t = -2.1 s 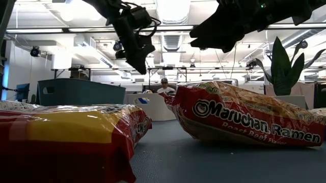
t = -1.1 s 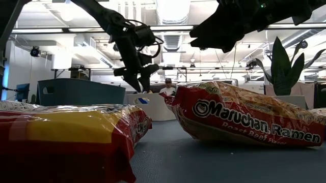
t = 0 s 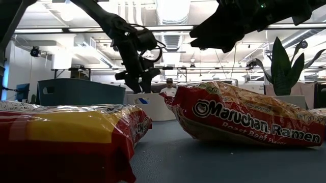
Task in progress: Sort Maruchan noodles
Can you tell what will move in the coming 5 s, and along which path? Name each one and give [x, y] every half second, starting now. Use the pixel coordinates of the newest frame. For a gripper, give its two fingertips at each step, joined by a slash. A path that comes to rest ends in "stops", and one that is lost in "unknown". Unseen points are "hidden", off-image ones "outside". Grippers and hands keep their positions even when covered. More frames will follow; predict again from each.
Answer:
red Maruchan roast beef ramen packet: [246, 115] [246, 115] [246, 115] [246, 115] [246, 115] [246, 115] [246, 115] [246, 115] [243, 116] [230, 116] [203, 115]
robot's left gripper: [141, 96]/[148, 96] [146, 94]/[151, 94] [148, 93]/[151, 94] [152, 85]/[152, 85] [147, 83]/[147, 83] [146, 58]/[146, 58] [133, 35]/[133, 35] [140, 36]/[140, 36] [135, 41]/[135, 41] [134, 33]/[134, 33] [149, 77]/[149, 77]
robot's right gripper: [190, 36]/[190, 44] [190, 36]/[190, 44] [190, 36]/[190, 45] [190, 36]/[190, 45] [191, 38]/[191, 46] [190, 25]/[190, 41] [210, 7]/[209, 31] [259, 1]/[256, 29] [251, 62]/[250, 65] [197, 98]/[197, 98] [218, 68]/[219, 69]

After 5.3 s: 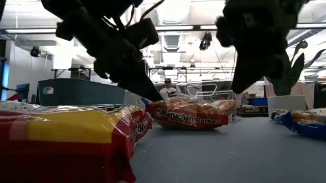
red Maruchan roast beef ramen packet: [187, 114] [179, 114] [182, 113] [182, 112] [182, 111] [180, 101] [176, 66] [183, 46] [205, 55] [221, 72] [210, 85]
robot's left gripper: [160, 99]/[160, 99] [155, 107]/[155, 107] [155, 113]/[155, 113] [155, 114]/[155, 114] [156, 114]/[156, 114] [154, 102]/[154, 102] [145, 30]/[145, 30] [122, 21]/[122, 21] [114, 23]/[114, 23] stops
robot's right gripper: [235, 91]/[235, 92] [223, 92]/[231, 101] [203, 95]/[223, 119] [184, 98]/[202, 121] [186, 102]/[198, 117] [186, 101]/[194, 112] [183, 44]/[188, 58] [188, 25]/[191, 37] [210, 47]/[218, 53] [222, 64]/[231, 67] [207, 77]/[216, 79]

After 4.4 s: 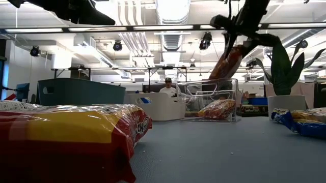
red Maruchan roast beef ramen packet: [224, 69] [210, 83] [207, 92] [203, 101] [207, 106] [210, 110] stops
robot's right gripper: [226, 60]/[235, 64] [209, 75]/[218, 78] [206, 82]/[214, 84] [204, 85]/[216, 88] [214, 80]/[225, 82] [213, 90]/[216, 90] [214, 102]/[214, 102] [204, 90]/[204, 90] [215, 88]/[215, 88] [218, 94]/[218, 94] [218, 97]/[218, 97]

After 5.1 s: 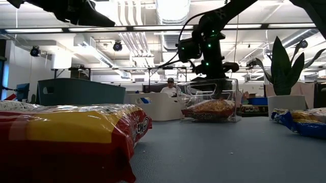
robot's left gripper: [114, 25]/[114, 25] [113, 27]/[113, 27] [113, 27]/[113, 27] [114, 26]/[114, 26] [114, 24]/[114, 24] [112, 41]/[112, 41] [98, 66]/[98, 66] [64, 76]/[64, 76] [36, 81]/[32, 81] [28, 93]/[5, 95] [22, 108]/outside
robot's right gripper: [218, 97]/[218, 97] [222, 102]/[222, 102] [215, 105]/[215, 105] [202, 82]/[202, 82] [170, 62]/[170, 62] [171, 42]/[171, 42] [187, 25]/[187, 25] [194, 27]/[194, 27] [196, 30]/[196, 30] [196, 31]/[196, 31] [197, 33]/[197, 33]

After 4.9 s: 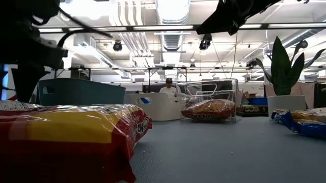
orange Maruchan ramen packet: [13, 114] [13, 114] [13, 114] [13, 114] [14, 114] [16, 114] [18, 114] [34, 116] [46, 116] [46, 116] [89, 116]
robot's left gripper: [22, 106]/outside [23, 115]/[2, 122] [20, 117]/[11, 121] [17, 116]/[17, 116] [42, 83]/[42, 83] [21, 83]/[21, 83] [1, 117]/[1, 117] [54, 94]/[54, 94] [79, 81]/[79, 81] [43, 95]/[43, 95] [75, 105]/[75, 105]
robot's right gripper: [197, 33]/[197, 33] [197, 33]/[197, 33] [197, 33]/[197, 33] [197, 33]/[197, 33] [197, 33]/[197, 33] [196, 32]/[196, 32] [196, 32]/[196, 32] [195, 30]/[195, 30] [193, 26]/[193, 26] [181, 38]/[181, 38] [160, 38]/[160, 38]

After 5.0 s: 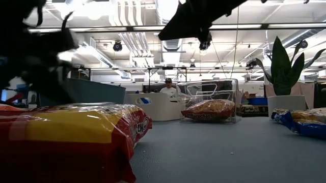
orange Maruchan ramen packet: [89, 116] [124, 116] [124, 116] [123, 116] [121, 116] [119, 113] [120, 113] [120, 108] [124, 113] stops
robot's left gripper: [75, 105]/[75, 105] [87, 93]/[87, 93] [90, 98]/[88, 96] [93, 107]/[92, 103] [89, 112]/[91, 105] [96, 109]/[99, 100] [104, 109]/[107, 100] [106, 100]/[106, 100] [116, 84]/[116, 84] [110, 92]/[110, 92] [105, 108]/[105, 108]
robot's right gripper: [160, 38]/[160, 38] [154, 66]/[154, 66] [154, 103]/[154, 103] [154, 118]/[154, 118] [153, 129]/[153, 129] [161, 143]/[161, 143] [160, 142]/[160, 142] [157, 124]/[157, 124] [152, 107]/[152, 107] [159, 92]/[161, 94] [159, 99]/[173, 114]

